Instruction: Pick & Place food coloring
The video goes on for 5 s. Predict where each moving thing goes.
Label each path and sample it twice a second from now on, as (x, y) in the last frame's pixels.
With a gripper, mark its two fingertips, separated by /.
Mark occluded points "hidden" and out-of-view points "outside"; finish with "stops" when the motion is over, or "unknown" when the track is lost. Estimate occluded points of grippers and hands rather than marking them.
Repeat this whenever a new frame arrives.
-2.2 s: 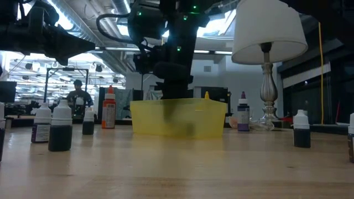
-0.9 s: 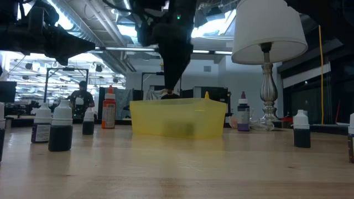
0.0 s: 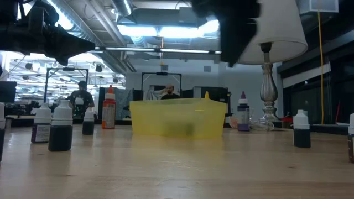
small dark dropper bottle with white cap: (301, 130) (301, 130) (301, 130) (301, 130) (301, 130) (298, 121) (266, 85) (219, 70) (177, 78) (168, 95) (169, 113)
robot's right gripper: (223, 61)/(230, 66) (277, 86)/(283, 86) (295, 116)/(302, 114) (297, 129)/(302, 126) (296, 128)/(300, 127) (299, 127)/(299, 126) (270, 79)/(268, 80) (211, 55)/(212, 56) (173, 72)/(174, 73) (163, 99)/(165, 99) (173, 113)/(174, 113)

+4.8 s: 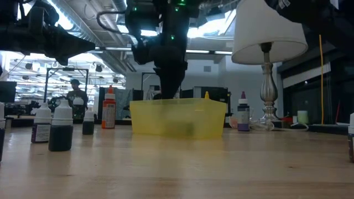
small dark dropper bottle with white cap: (168, 107) (172, 122) stops
robot's right gripper: (166, 104)/(167, 104) (171, 116)/(172, 115) (172, 116)/(173, 115) (172, 116)/(173, 115) (171, 116)/(173, 115) (171, 115)/(173, 115) (177, 100)/(179, 100) (186, 52)/(188, 57) (218, 4)/(222, 24) (320, 22)/(308, 37) outside/(340, 98)

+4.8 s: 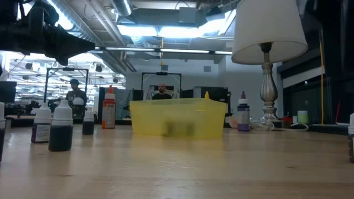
small labeled dropper bottle with white cap: (353, 139) (353, 139) (353, 139) (352, 123) (311, 76) (259, 63) (207, 60) (195, 86) (193, 103) (192, 111) (193, 118)
robot's right gripper: (348, 74)/(332, 76) outside/(351, 125) outside outside (321, 74)/(313, 75) (248, 44)/(245, 47) (208, 60)/(208, 61) (195, 84)/(195, 84) (195, 101)/(196, 101) (202, 116)/(202, 115) (189, 117)/(190, 116)

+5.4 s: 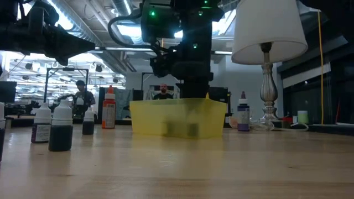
robot's right gripper: (191, 121)/(191, 120) (191, 120)/(192, 118) (191, 96)/(193, 96) (201, 54)/(207, 61) (264, 14)/(268, 27) outside outside outside outside outside (324, 43)/(319, 48)

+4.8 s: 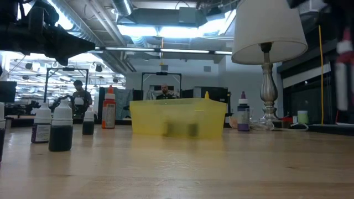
red food coloring squeeze bottle: (347, 75) (271, 62) (215, 70) (206, 93) (203, 104) (205, 107) stops
robot's right gripper: outside/(351, 56) (272, 41)/(270, 45) (210, 53)/(213, 56) (204, 78)/(207, 79) (200, 91)/(203, 91) (203, 93)/(208, 93) (201, 72)/(210, 74) (200, 67)/(216, 68) (222, 73)/(238, 70) (238, 81)/(256, 80) (236, 93)/(253, 92)

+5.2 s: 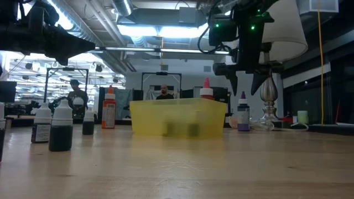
purple food coloring squeeze bottle: (243, 113) (243, 113) (243, 113) (238, 107) (231, 97) (210, 74) (201, 70) (196, 68) (194, 72) (193, 85) (192, 97)
robot's right gripper: (235, 95)/(251, 94) (236, 102)/(252, 102) (236, 103)/(247, 103) (237, 104)/(245, 103) (224, 87)/(231, 88) (206, 62)/(211, 64) (196, 55)/(198, 58) (195, 53)/(195, 56) (189, 58)/(192, 61) (183, 70)/(188, 73) (186, 85)/(192, 86)

